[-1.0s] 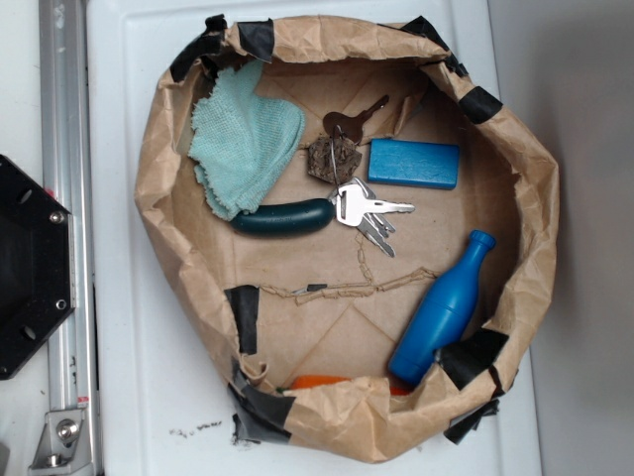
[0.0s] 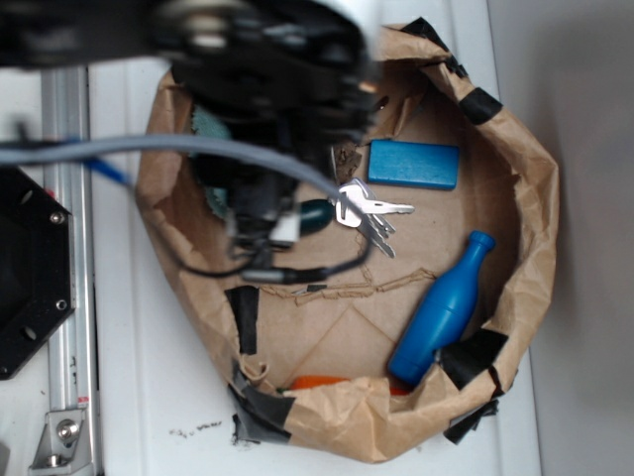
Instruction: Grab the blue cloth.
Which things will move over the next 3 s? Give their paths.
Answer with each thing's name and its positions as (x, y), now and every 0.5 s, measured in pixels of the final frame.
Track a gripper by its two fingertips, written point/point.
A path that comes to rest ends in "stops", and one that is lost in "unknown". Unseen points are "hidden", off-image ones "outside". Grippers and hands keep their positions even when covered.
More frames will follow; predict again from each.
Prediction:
light blue cloth: (243, 141) (243, 141) (243, 141) (244, 144) (247, 149) (260, 160) (289, 180)
robot's right gripper: (286, 82)/(280, 210) (279, 130)/(254, 228) (267, 94)/(239, 177) (272, 107)/(248, 168) (265, 120)/(252, 153) (263, 126)/(254, 149) (365, 188)/(358, 222)

